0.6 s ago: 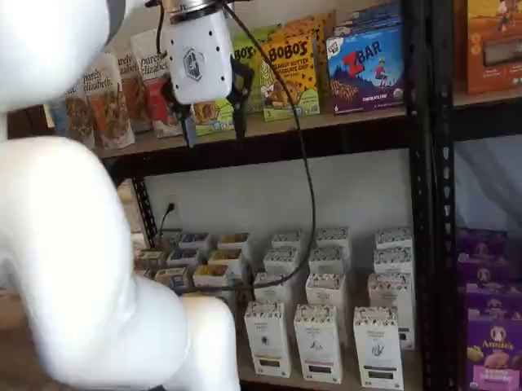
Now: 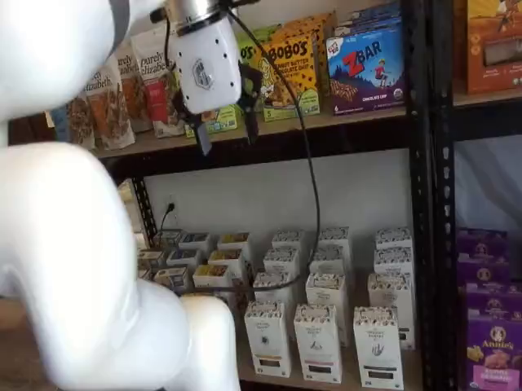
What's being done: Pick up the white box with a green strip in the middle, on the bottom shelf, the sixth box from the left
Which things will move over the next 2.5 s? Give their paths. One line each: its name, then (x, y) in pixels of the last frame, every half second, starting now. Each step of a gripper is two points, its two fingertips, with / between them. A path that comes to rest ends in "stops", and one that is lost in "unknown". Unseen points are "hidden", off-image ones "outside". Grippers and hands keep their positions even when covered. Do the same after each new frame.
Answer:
gripper: (207, 147)/(251, 136) (240, 181)/(282, 172) (265, 226)/(305, 220) (287, 262)/(325, 257) (297, 291)/(334, 287) (302, 309)/(337, 307)

